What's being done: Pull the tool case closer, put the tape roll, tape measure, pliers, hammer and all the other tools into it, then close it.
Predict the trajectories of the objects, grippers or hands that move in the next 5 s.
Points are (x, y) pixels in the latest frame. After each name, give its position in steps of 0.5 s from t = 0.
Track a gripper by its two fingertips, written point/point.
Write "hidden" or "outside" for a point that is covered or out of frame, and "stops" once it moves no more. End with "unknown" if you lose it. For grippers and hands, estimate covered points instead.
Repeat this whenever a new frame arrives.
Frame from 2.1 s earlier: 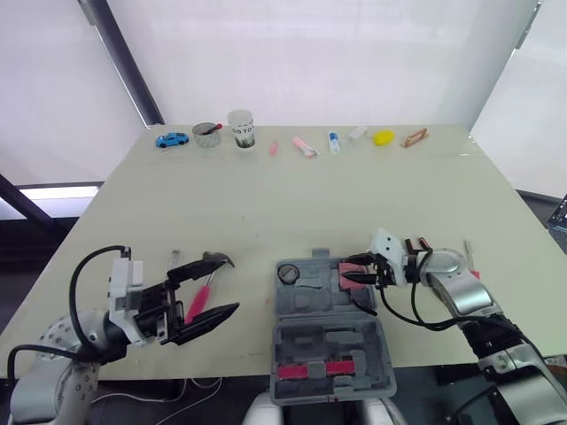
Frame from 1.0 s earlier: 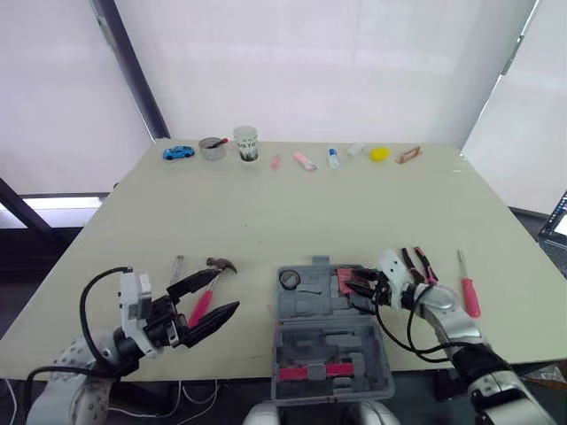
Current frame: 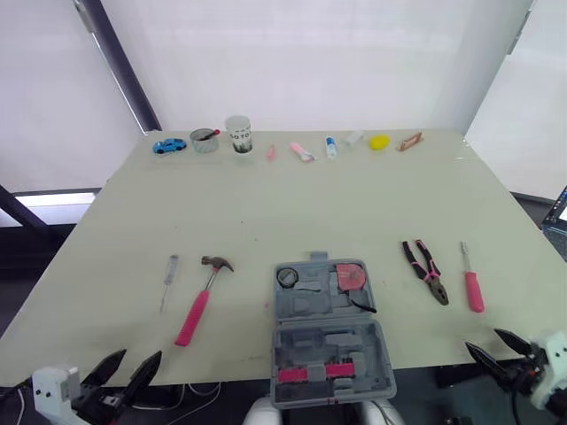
pink and black pliers: (425, 271) (429, 271) (430, 271) (429, 270) (428, 270) (428, 270) (423, 267) (353, 256) (335, 291) (325, 296) (316, 300)
left gripper: (126, 349)/(161, 351) (181, 311)/(209, 328) (220, 311)/(232, 320) (229, 307)/(237, 322) (211, 294)/(227, 332) (224, 282)/(238, 326) (238, 274)/(253, 319) (210, 279)/(227, 314) (196, 291)/(213, 329) stops
right gripper: (493, 328)/(465, 342) (431, 282)/(410, 307) (408, 288)/(399, 299) (422, 291)/(412, 301) (457, 287)/(433, 304) (442, 281)/(422, 291) (432, 279)/(424, 284) (375, 253)/(373, 268) (356, 282)/(353, 294) (346, 290)/(343, 303) (336, 298)/(333, 312)

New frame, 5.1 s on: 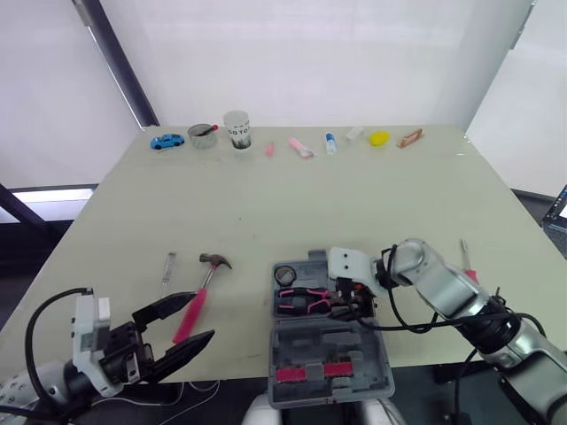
grey tool case: (328, 330) (328, 330) (326, 330) (326, 334) (329, 334) (329, 331) (330, 329) (330, 326) (330, 324) (328, 310) (326, 295)
pink tape measure: (349, 275) (348, 274) (346, 275) (346, 281) (349, 277) (349, 276) (349, 274) (350, 273) (350, 272) (349, 262) (348, 252)
pink and black pliers: (314, 301) (313, 301) (312, 302) (312, 305) (315, 304) (315, 302) (316, 300) (317, 298) (317, 297) (317, 284) (316, 271)
black tape roll: (284, 275) (284, 275) (283, 276) (283, 281) (285, 279) (286, 277) (287, 276) (287, 274) (288, 273) (289, 261) (290, 250)
left gripper: (197, 293)/(214, 330) (204, 292)/(221, 330) (206, 287)/(224, 323) (205, 289)/(228, 317) (129, 336)/(164, 341) (167, 330)/(194, 335) (205, 325)/(224, 329) (243, 320)/(254, 324) (281, 315)/(283, 318) (281, 300)/(284, 303) (282, 285)/(284, 288)
right gripper: (334, 299)/(330, 314) (312, 284)/(310, 289) (319, 297)/(317, 301) (316, 302)/(315, 305) (414, 295)/(401, 313) (403, 298)/(393, 312) (392, 301)/(385, 312) (381, 305)/(377, 311) (369, 308)/(369, 311) (366, 296)/(365, 299) (363, 284)/(362, 287)

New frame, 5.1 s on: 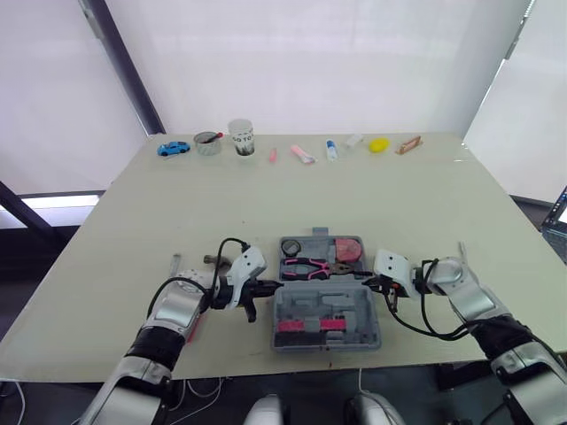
clear tester screwdriver: (172, 280) (172, 280) (172, 280) (172, 279) (171, 279) (173, 279) (174, 278) (173, 278) (171, 278) (199, 272) (232, 296)
left gripper: (282, 282)/(284, 285) (282, 282)/(284, 285) (282, 283)/(284, 285) (264, 280)/(267, 282) (190, 302)/(206, 304) (123, 326)/(159, 328) (136, 289)/(173, 291) (150, 277)/(182, 272) (166, 278)/(176, 276) (198, 277)/(203, 278) (230, 298)/(235, 299)
right gripper: (362, 282)/(361, 284) (362, 280)/(361, 283) (363, 280)/(362, 283) (380, 279)/(378, 282) (437, 289)/(425, 299) (476, 295)/(450, 317) (452, 265)/(430, 290) (384, 244)/(376, 286) (356, 241)/(353, 290) (363, 243)/(359, 290) (372, 246)/(369, 293)

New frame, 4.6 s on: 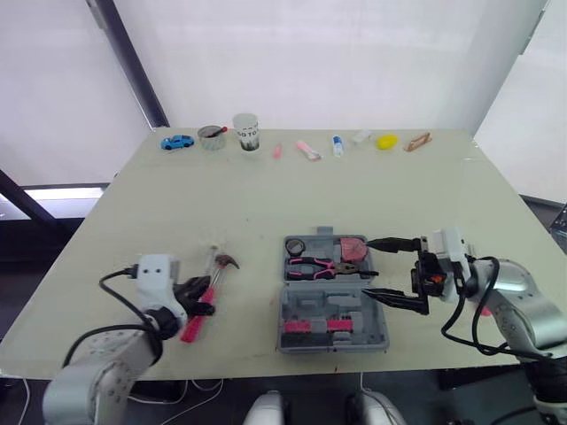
clear tester screwdriver: (206, 271) (238, 303) (240, 303) (240, 303) (243, 301) (241, 301) (242, 301) (245, 300) (239, 284) (233, 276) (257, 272)
left gripper: (205, 277)/(210, 278) (237, 304)/(242, 304) (213, 315)/(246, 312) (195, 268)/(218, 299) (248, 256)/(217, 286) (268, 282)/(226, 288) (267, 297)/(230, 299) (253, 301)/(241, 301) (248, 283)/(242, 286) (238, 276)/(236, 280) (260, 270)/(260, 274)
right gripper: (365, 243)/(361, 290) (374, 247)/(370, 293) (373, 245)/(369, 290) (366, 243)/(361, 288) (372, 244)/(367, 287) (387, 248)/(385, 291) (390, 247)/(387, 291) (398, 251)/(398, 298) (396, 253)/(396, 300) (391, 252)/(392, 299) (389, 251)/(391, 298)

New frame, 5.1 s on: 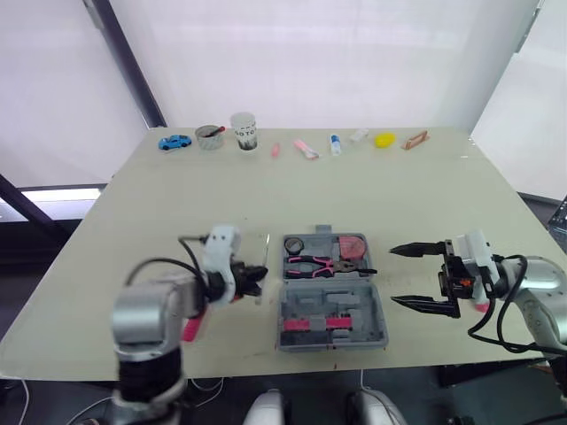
clear tester screwdriver: (263, 271) (252, 276) (250, 282) (237, 296) (235, 298) (236, 298) (236, 298) (236, 298) (234, 297) (263, 289) (286, 288)
left gripper: (267, 268)/(267, 273) (255, 274)/(255, 280) (253, 279)/(253, 284) (235, 282)/(246, 292) (223, 271)/(248, 287) (219, 285)/(248, 289) (221, 296)/(250, 299) (231, 295)/(245, 297) (235, 293)/(241, 295) (265, 286)/(268, 290) (288, 286)/(290, 291)
right gripper: (389, 251)/(391, 297) (390, 249)/(392, 295) (388, 247)/(389, 293) (388, 246)/(388, 293) (388, 246)/(388, 293) (387, 245)/(388, 291) (385, 247)/(387, 293) (385, 248)/(386, 294) (383, 246)/(384, 294) (392, 253)/(392, 300) (408, 260)/(404, 306)

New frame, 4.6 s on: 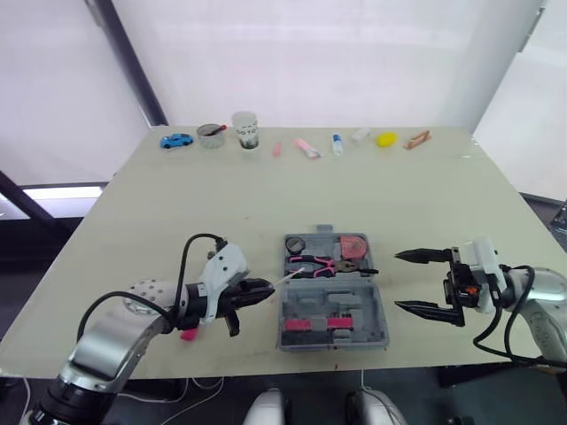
clear tester screwdriver: (271, 287) (290, 288) (309, 290) (318, 292) (320, 288) (321, 287) (320, 288) (320, 289) (319, 290) (315, 290) (314, 290)
left gripper: (272, 284)/(275, 289) (292, 286)/(293, 291) (311, 289)/(312, 294) (324, 292)/(325, 299) (320, 274)/(323, 291) (320, 272)/(322, 279) (307, 267)/(309, 271) (292, 260)/(294, 264) (244, 278)/(256, 282) (149, 332)/(185, 338) (137, 348)/(176, 350)
right gripper: (395, 255)/(394, 302) (411, 261)/(406, 307) (428, 268)/(419, 312) (434, 269)/(423, 313) (432, 269)/(421, 313) (429, 268)/(418, 311) (422, 260)/(409, 300) (415, 251)/(398, 288) (427, 260)/(407, 291) (468, 293)/(445, 319) (507, 309)/(479, 331)

